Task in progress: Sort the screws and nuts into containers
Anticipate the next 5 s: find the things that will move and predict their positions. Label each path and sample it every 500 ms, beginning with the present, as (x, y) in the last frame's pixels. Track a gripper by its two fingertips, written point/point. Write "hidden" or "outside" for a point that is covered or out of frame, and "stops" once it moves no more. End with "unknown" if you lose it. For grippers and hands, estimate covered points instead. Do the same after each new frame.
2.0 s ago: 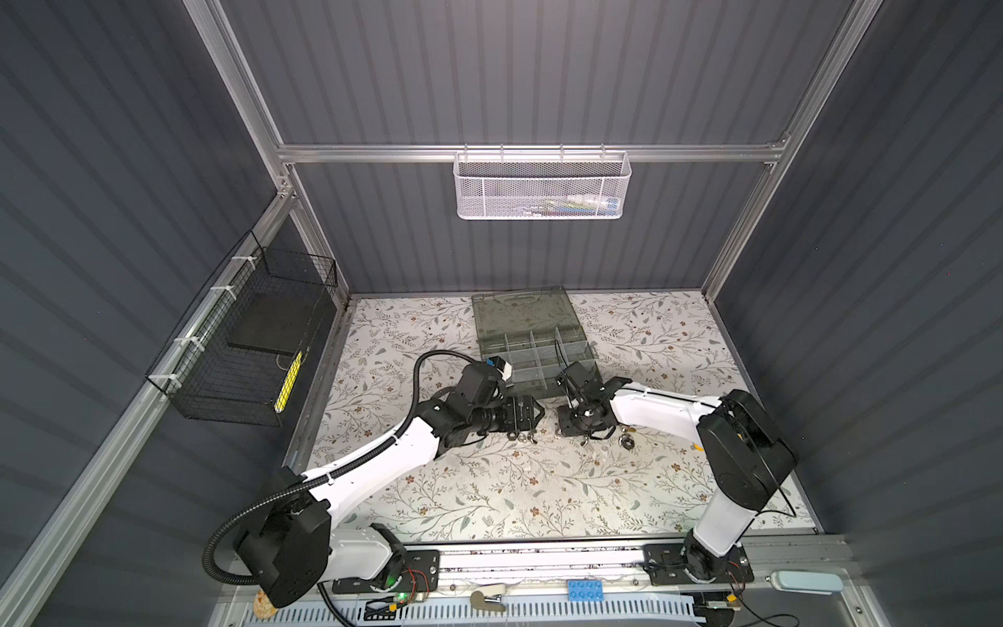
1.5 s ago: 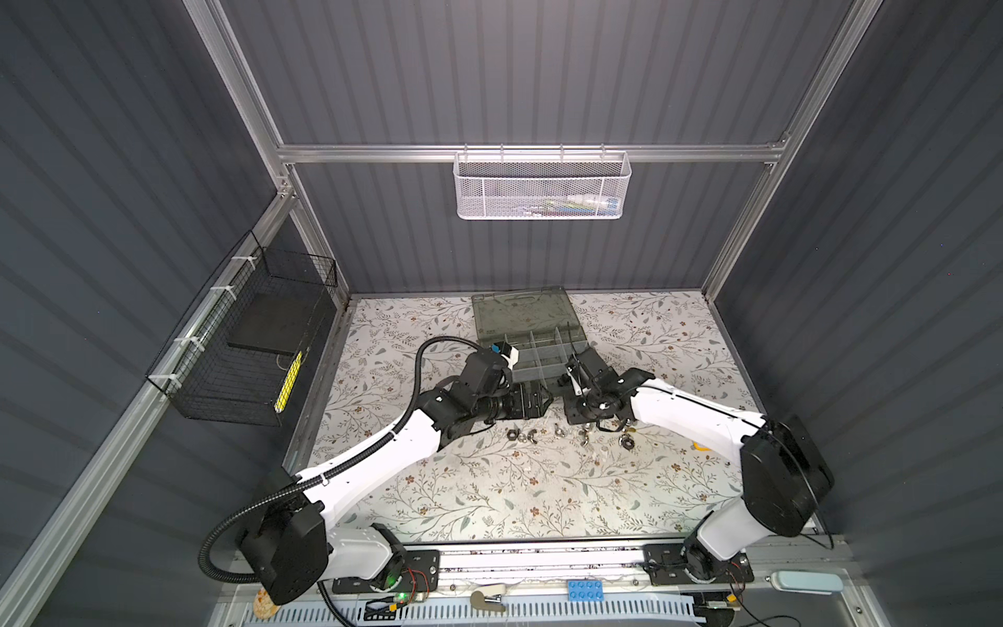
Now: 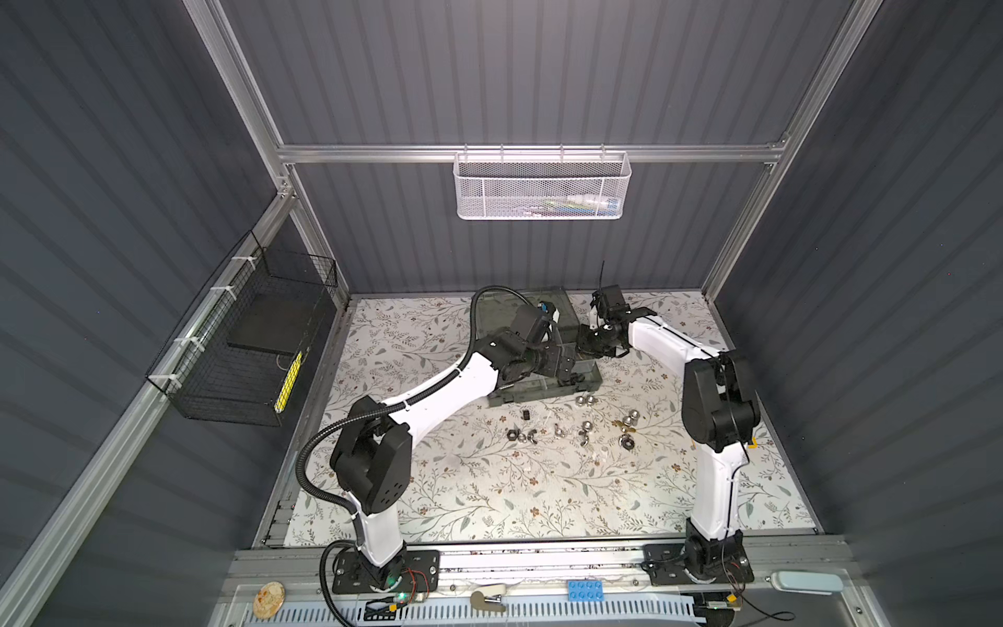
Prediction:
robot's left gripper: (538, 352)/(574, 361) (536, 350)/(572, 360) (532, 353)/(568, 363) (528, 355)/(566, 364) (542, 369)/(579, 377) (562, 394)/(599, 404) (563, 398)/(600, 408) (562, 398)/(599, 408) (557, 396)/(596, 406) stops
robot's right gripper: (575, 349)/(579, 350) (573, 353)/(577, 354) (570, 351)/(579, 353) (578, 338)/(594, 343) (593, 380)/(628, 390) (602, 419)/(638, 430) (598, 423)/(634, 434) (596, 421)/(631, 431) (574, 414)/(609, 422) (587, 419)/(619, 423) (598, 428)/(614, 429)

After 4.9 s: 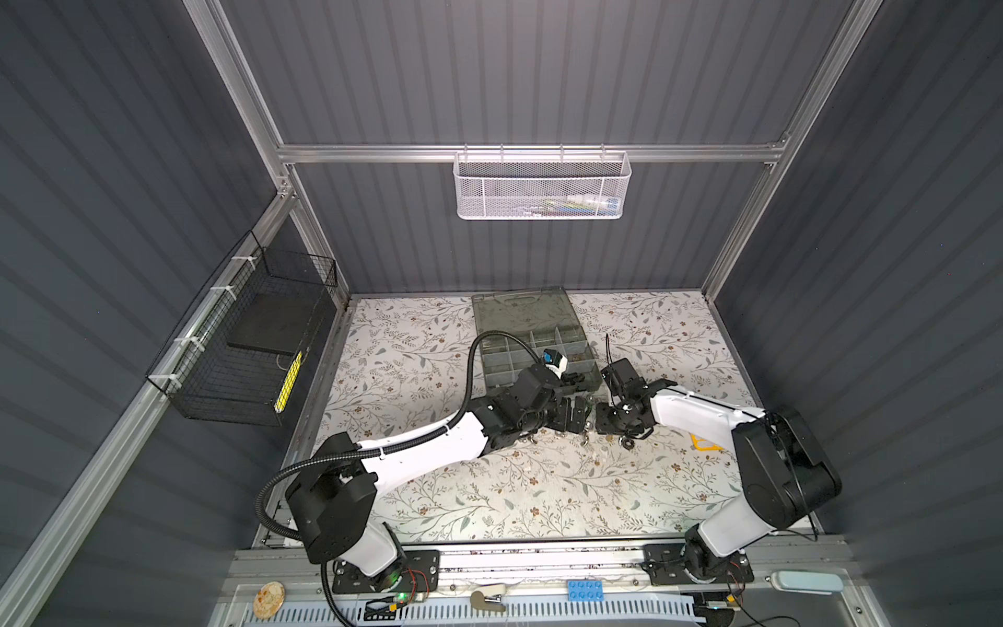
robot's left gripper: (553, 399)/(591, 408) (551, 401)/(589, 410) (551, 401)/(589, 410) (551, 401)/(589, 410) (550, 404)/(587, 413) (548, 407)/(586, 416) (546, 406)/(584, 415) (540, 390)/(579, 403) (526, 364)/(567, 378) (512, 358)/(551, 368) (521, 370)/(559, 379)
robot's right gripper: (596, 426)/(615, 427) (602, 428)/(612, 428) (605, 425)/(611, 426) (607, 432)/(616, 432) (606, 436)/(618, 436) (607, 440)/(618, 440) (608, 436)/(614, 437) (597, 400)/(603, 400) (587, 359)/(593, 360) (578, 351)/(582, 352) (571, 354)/(578, 356)

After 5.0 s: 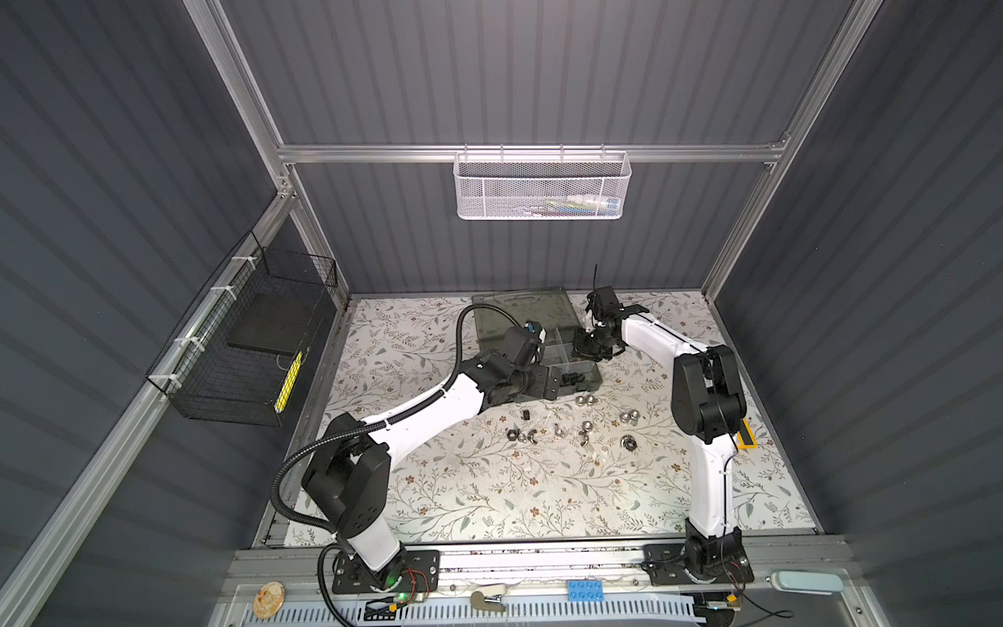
robot's left gripper: (521, 370)/(559, 379) (530, 379)/(566, 387) (522, 393)/(558, 398) (512, 407)/(549, 409) (517, 421)/(541, 420) (524, 413)/(539, 412) (520, 413)/(531, 414) (520, 416)/(527, 417) (519, 416)/(525, 417) (529, 398)/(534, 398) (559, 351)/(564, 351)
robot's right gripper: (571, 354)/(578, 356) (570, 352)/(581, 356) (576, 350)/(596, 356) (574, 376)/(608, 384) (576, 403)/(610, 408) (572, 396)/(605, 400) (569, 397)/(602, 401) (570, 400)/(602, 403) (571, 398)/(603, 401) (570, 392)/(601, 398) (587, 360)/(615, 373)

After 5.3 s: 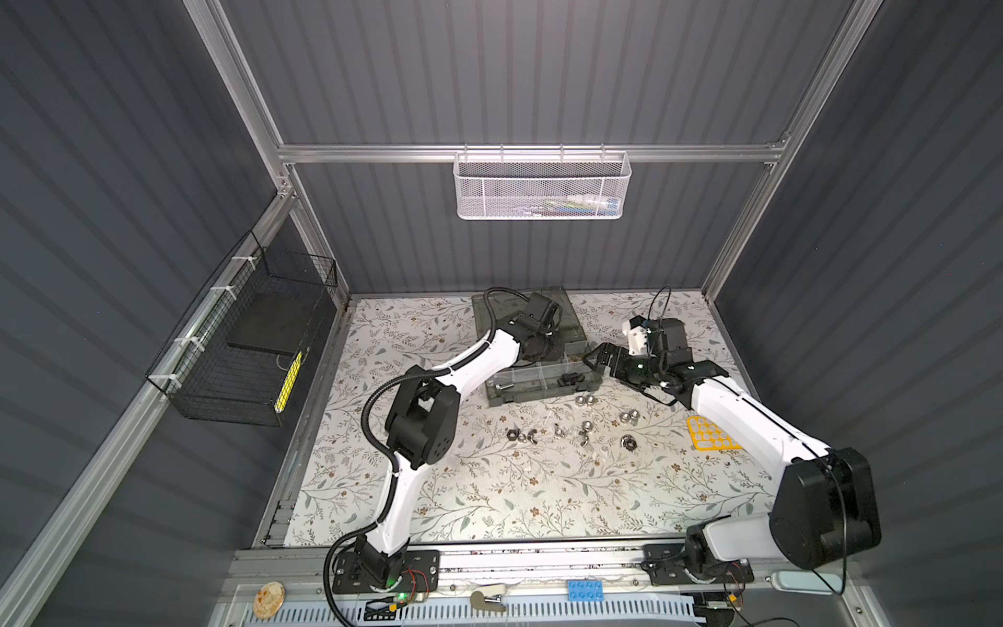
robot's left gripper: (553, 350)/(558, 350) (549, 354)/(554, 353) (548, 355)/(558, 354) (539, 354)/(567, 351) (524, 353)/(559, 350) (529, 381)/(564, 378) (549, 402)/(582, 398) stops
robot's right gripper: (584, 359)/(611, 372) (581, 361)/(608, 375) (581, 368)/(608, 382) (586, 368)/(614, 382) (597, 376)/(628, 390) (612, 412)/(648, 427) (623, 441)/(648, 452) (626, 445)/(643, 452) (622, 442)/(634, 447) (617, 442)/(627, 445) (606, 415)/(615, 418)

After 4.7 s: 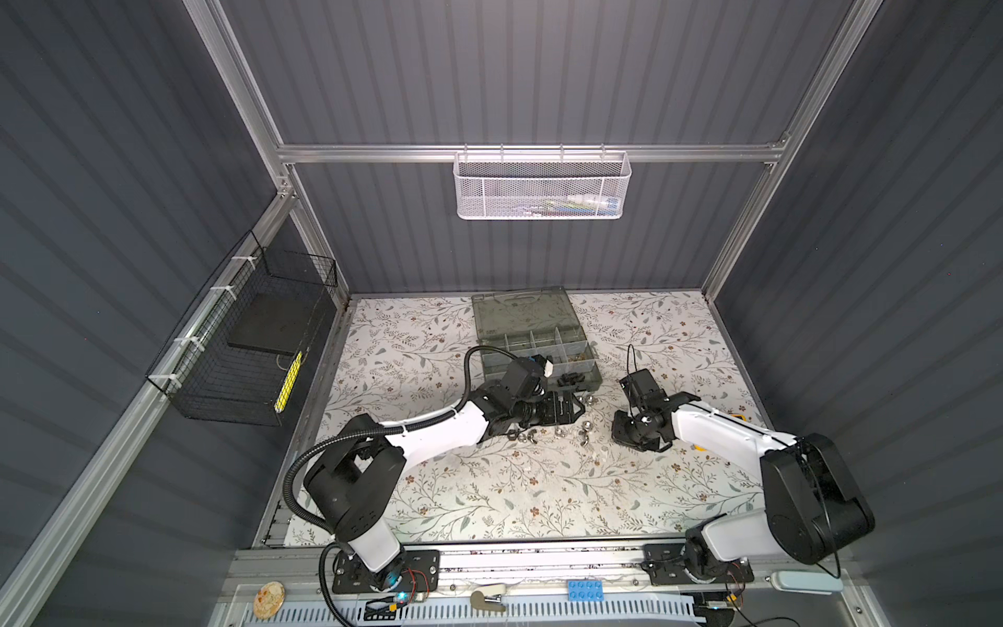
robot's left gripper: (552, 415)/(585, 410) (547, 400)/(581, 397) (517, 382)/(552, 376) (499, 378)/(533, 373) (494, 379)/(530, 376) (494, 380)/(529, 376) (494, 381)/(529, 377) (493, 377)/(528, 374) (490, 389)/(525, 383) (483, 407)/(518, 399) (477, 429)/(510, 421)
robot's right gripper: (615, 438)/(624, 441) (600, 392)/(608, 395) (572, 355)/(580, 358) (545, 344)/(553, 346) (541, 358)/(548, 360) (539, 356)/(548, 360) (538, 355)/(549, 359) (540, 346)/(553, 350) (553, 354)/(573, 359) (570, 377)/(603, 381) (557, 419)/(589, 405)

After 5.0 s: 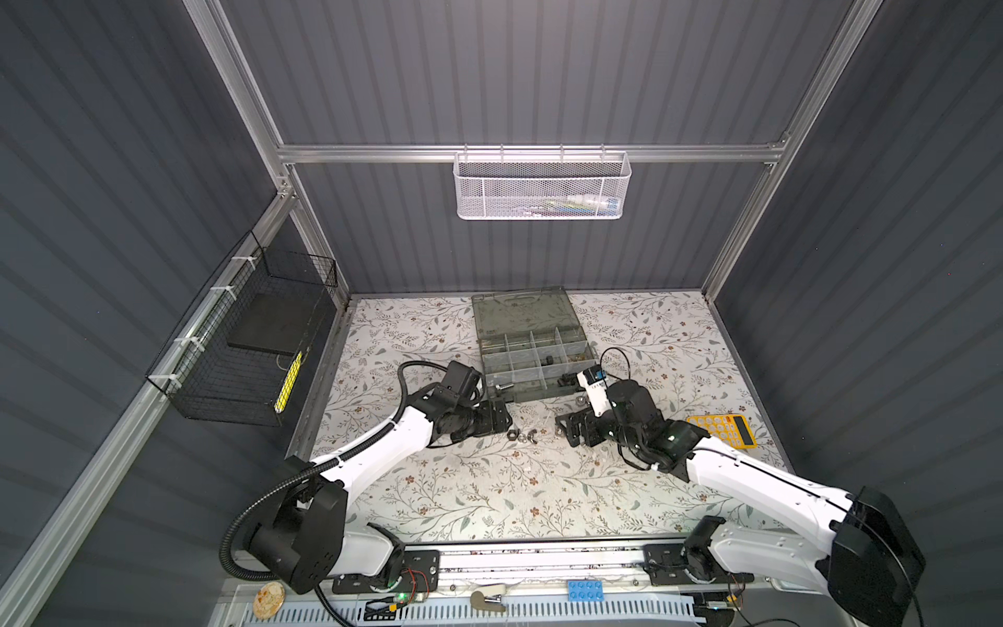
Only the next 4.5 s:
robot's left gripper: (477, 429)/(510, 421) (491, 438)/(518, 435) (498, 436)/(518, 435) (503, 433)/(518, 433) stops

